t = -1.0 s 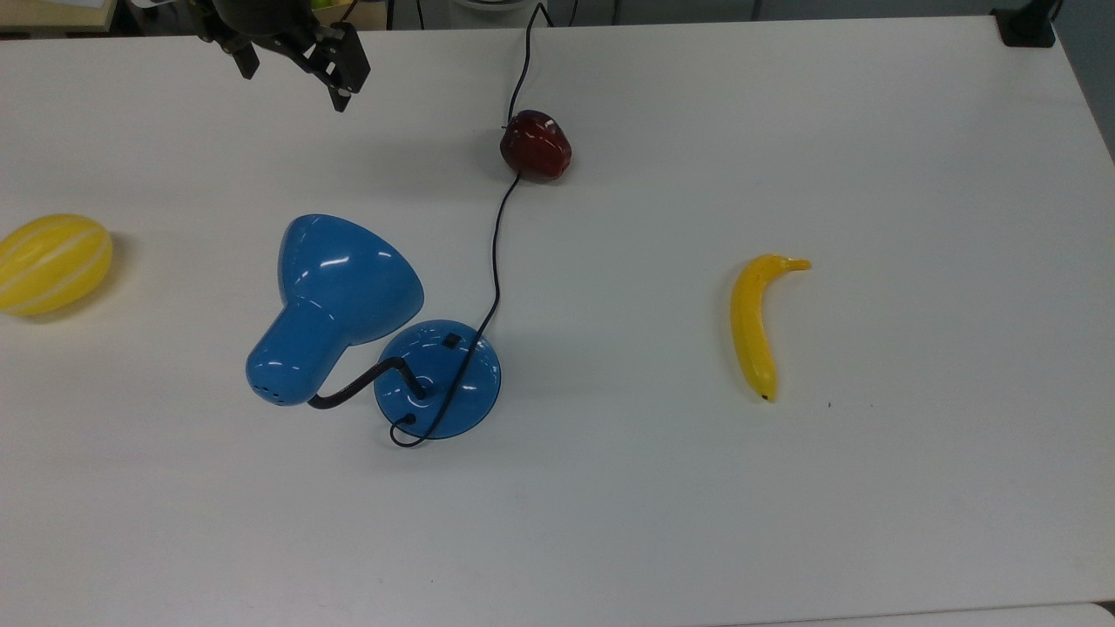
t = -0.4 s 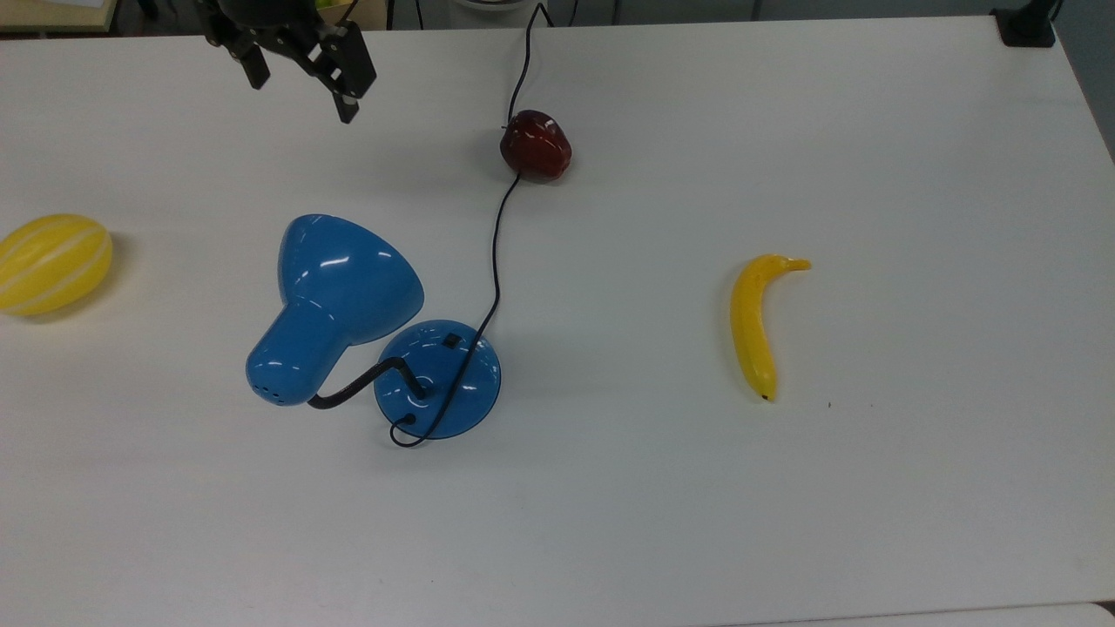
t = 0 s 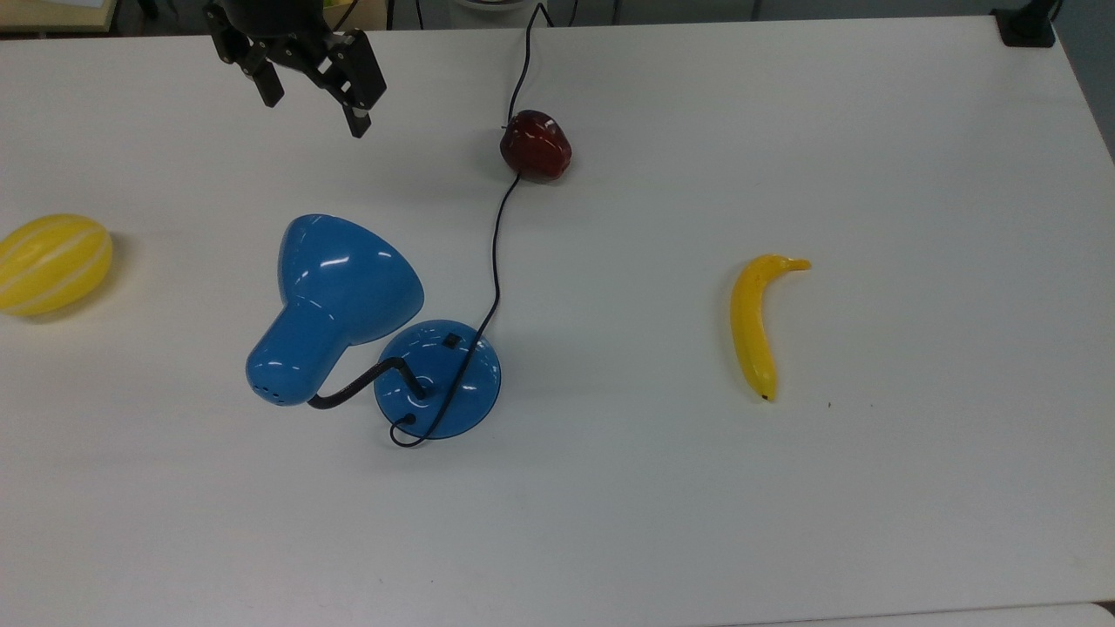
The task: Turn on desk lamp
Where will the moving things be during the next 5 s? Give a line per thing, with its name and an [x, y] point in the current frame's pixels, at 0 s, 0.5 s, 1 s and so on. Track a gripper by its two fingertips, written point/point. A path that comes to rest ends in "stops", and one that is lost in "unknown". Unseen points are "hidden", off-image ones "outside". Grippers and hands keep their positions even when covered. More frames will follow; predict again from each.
gripper: [282, 104]/[359, 129] [317, 134]/[339, 140] [348, 217]/[349, 217] [428, 297]/[428, 297] [440, 326]/[441, 326] [442, 340]/[443, 340] [437, 345]/[438, 345] [440, 345]/[441, 345] [450, 345]/[450, 345] stops

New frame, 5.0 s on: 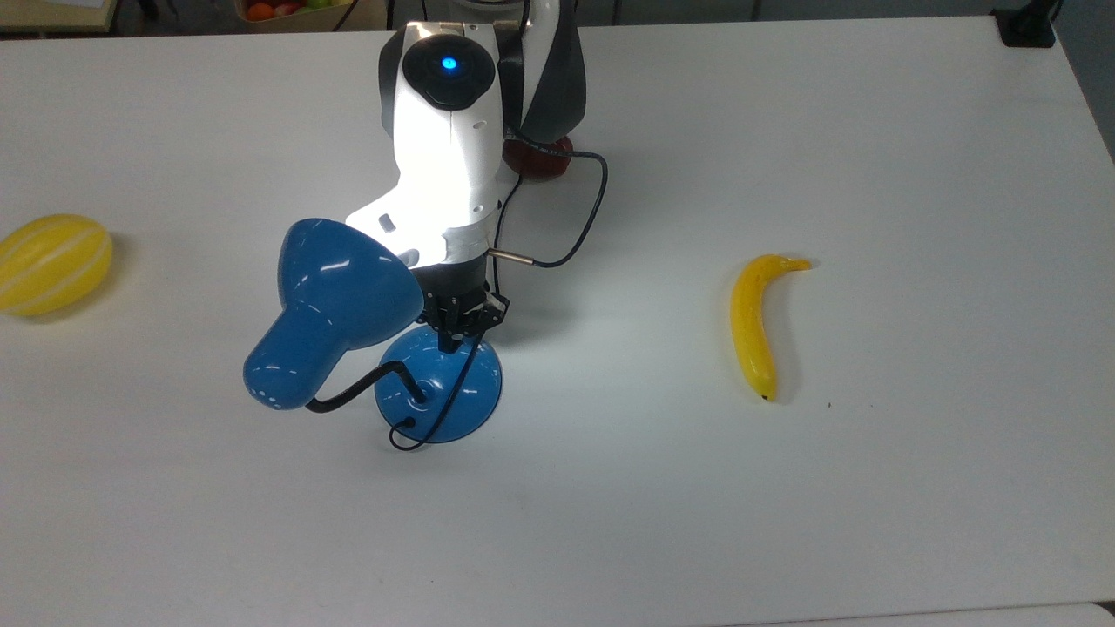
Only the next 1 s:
gripper: [450, 348]/[451, 348] [435, 263]/[437, 264] [383, 122]/[433, 136]

